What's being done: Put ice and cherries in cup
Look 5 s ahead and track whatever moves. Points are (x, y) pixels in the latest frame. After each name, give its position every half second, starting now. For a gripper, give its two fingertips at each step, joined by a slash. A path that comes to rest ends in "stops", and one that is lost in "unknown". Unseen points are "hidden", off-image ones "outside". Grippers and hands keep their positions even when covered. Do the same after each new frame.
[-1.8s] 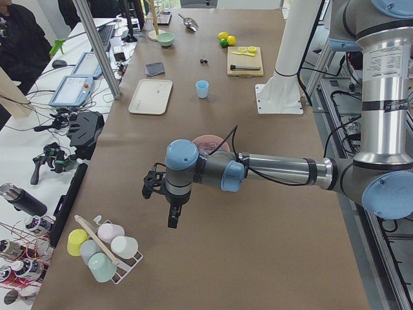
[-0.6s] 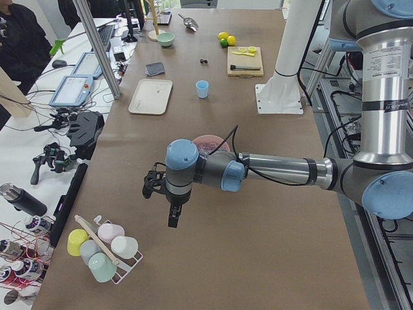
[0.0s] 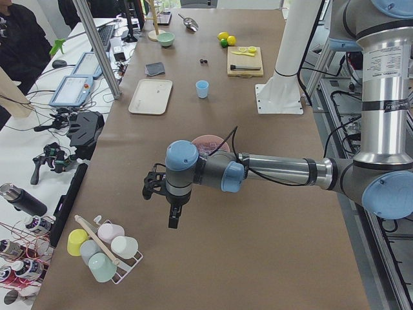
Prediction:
robot's left gripper: (174, 225)/(179, 203) (174, 225)/(179, 203) (175, 226)/(180, 204) (176, 227)/(180, 204) (176, 228)/(181, 205) (176, 228)/(181, 205) (176, 228)/(181, 205) (173, 221)/(178, 199) (163, 200)/(173, 180) (166, 180)/(175, 161) (170, 162)/(179, 147)

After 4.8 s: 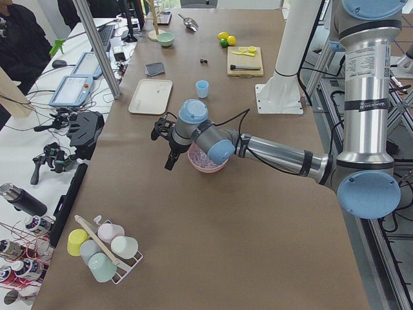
robot's left gripper: (169, 167)/(177, 150) (178, 153)/(185, 138) (189, 151)/(195, 135) (195, 152)/(200, 137) (197, 154)/(203, 140) (198, 158)/(203, 144) (198, 161)/(203, 146) (197, 162)/(203, 149) stops

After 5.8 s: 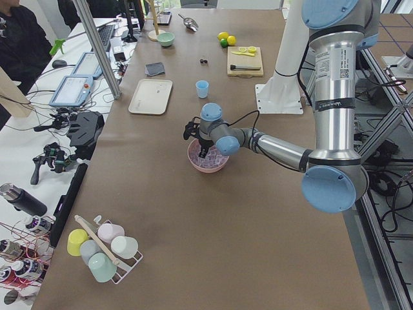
clear ice cube: (201, 158) (202, 155) (203, 152) (203, 149) (190, 117) (193, 102) (198, 91) (201, 84) hidden hidden hidden
robot's left gripper: (203, 159)/(206, 152) (204, 156)/(205, 152) (205, 154)/(207, 150) (203, 142)/(205, 137) (191, 113)/(193, 109) (193, 90)/(194, 86) (199, 82)/(201, 78) (198, 81)/(200, 77) (199, 82)/(200, 78) (201, 84)/(205, 72) (195, 86)/(200, 74)

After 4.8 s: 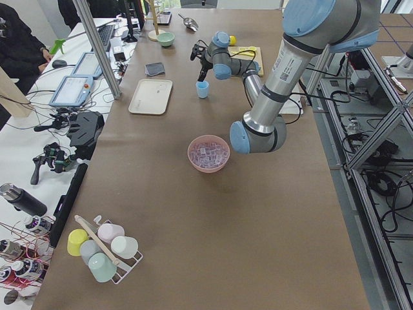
robot's left gripper: (198, 82)/(203, 69) (188, 99)/(194, 86) (187, 120)/(193, 107) (200, 136)/(207, 124) (211, 153)/(216, 139) (216, 157)/(220, 143) (216, 160)/(220, 147) (215, 161)/(219, 148) (214, 162)/(220, 149) stops

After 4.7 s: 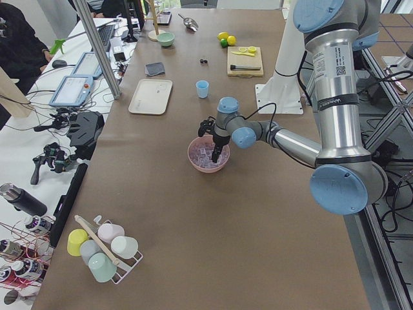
clear ice cube: (216, 160) (216, 160) (216, 160) (216, 160) (216, 159) (216, 158) (212, 150) (206, 129) (202, 98) (200, 81) (201, 81)
robot's left gripper: (215, 162)/(219, 152) (215, 163)/(219, 153) (215, 164)/(219, 154) (215, 163)/(219, 156) (216, 163)/(219, 157) (216, 158)/(217, 155) (213, 152)/(215, 148) (200, 124)/(202, 121) (192, 88)/(194, 85) (201, 76)/(203, 73) (202, 78)/(203, 75)

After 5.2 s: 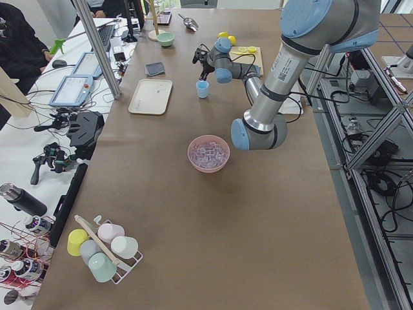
robot's left gripper: (201, 80)/(202, 77) (199, 83)/(200, 80) (199, 84)/(202, 74) (196, 86)/(201, 75) (193, 112)/(198, 100) (201, 139)/(203, 125) (200, 141)/(203, 129) (199, 141)/(204, 129) (201, 150)/(207, 138) stops

